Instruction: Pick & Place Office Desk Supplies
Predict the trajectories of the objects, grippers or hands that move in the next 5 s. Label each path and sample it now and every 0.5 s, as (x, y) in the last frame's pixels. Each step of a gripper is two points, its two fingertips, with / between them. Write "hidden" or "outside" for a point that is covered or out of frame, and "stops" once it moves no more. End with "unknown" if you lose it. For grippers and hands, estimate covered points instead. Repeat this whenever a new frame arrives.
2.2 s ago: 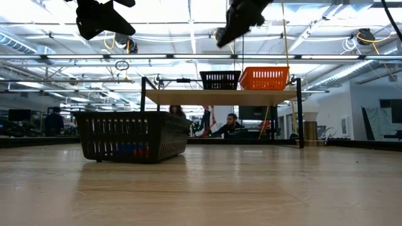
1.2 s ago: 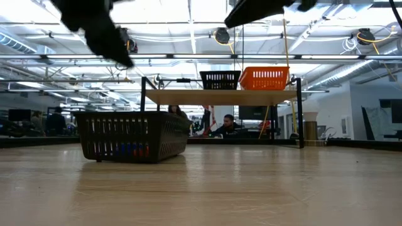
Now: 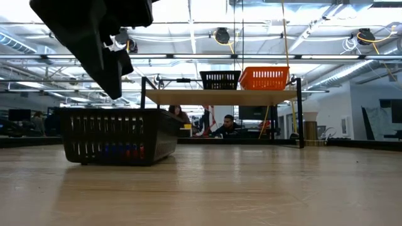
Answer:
black plastic basket with markers: (119, 136) (119, 136) (119, 136) (108, 135) (119, 123) (132, 102) (147, 79) (161, 55) (166, 62) (170, 68) (172, 71)
robot's left gripper: (118, 98)/(99, 75) (107, 96)/(85, 70) (108, 106)/(88, 85) (90, 150)/(70, 139) (102, 144)/(102, 144) (140, 64)/(140, 64) (153, 39)/(153, 39) (163, 56)/(163, 56) (167, 65)/(167, 65) (172, 70)/(172, 70) (174, 73)/(174, 73)

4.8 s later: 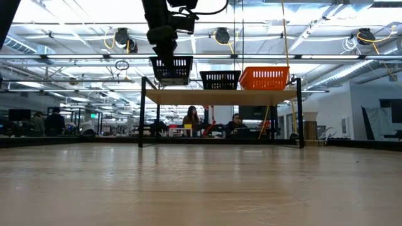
black plastic basket with markers: (171, 71) (173, 72) (175, 72) (177, 73) (177, 77) stops
robot's left gripper: (172, 73)/(172, 73) (175, 75)/(175, 75) (179, 73)/(179, 73) (179, 73)/(179, 73) (179, 73)/(179, 73) (179, 73)/(179, 73) (179, 73)/(179, 73) (181, 60)/(181, 60) outside (129, 26)/(117, 23) (140, 103)/(128, 104)
robot's right gripper: outside outside outside outside outside outside outside outside outside (315, 14)/(311, 19) (319, 47)/(315, 52)

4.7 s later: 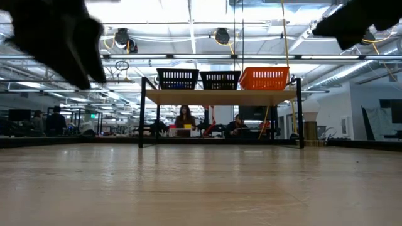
robot's left gripper: (108, 77)/(95, 83) (155, 114)/(140, 111) (147, 143)/(132, 133) (113, 130)/(93, 115) (106, 92)/(81, 70) (57, 21)/outside (82, 22)/outside (93, 31)/(60, 5) (100, 38)/(75, 16) (101, 42)/(78, 20) (101, 42)/(78, 20)
robot's right gripper: (318, 24)/(315, 29) (324, 40)/(319, 45) (325, 47)/(320, 51) (325, 51)/(320, 55) (322, 63)/(318, 66) (321, 52)/(317, 56) (330, 24)/(324, 30) (331, 16)/(326, 21) (334, 38)/(330, 41) (336, 51)/(332, 54) (336, 55)/(333, 57)

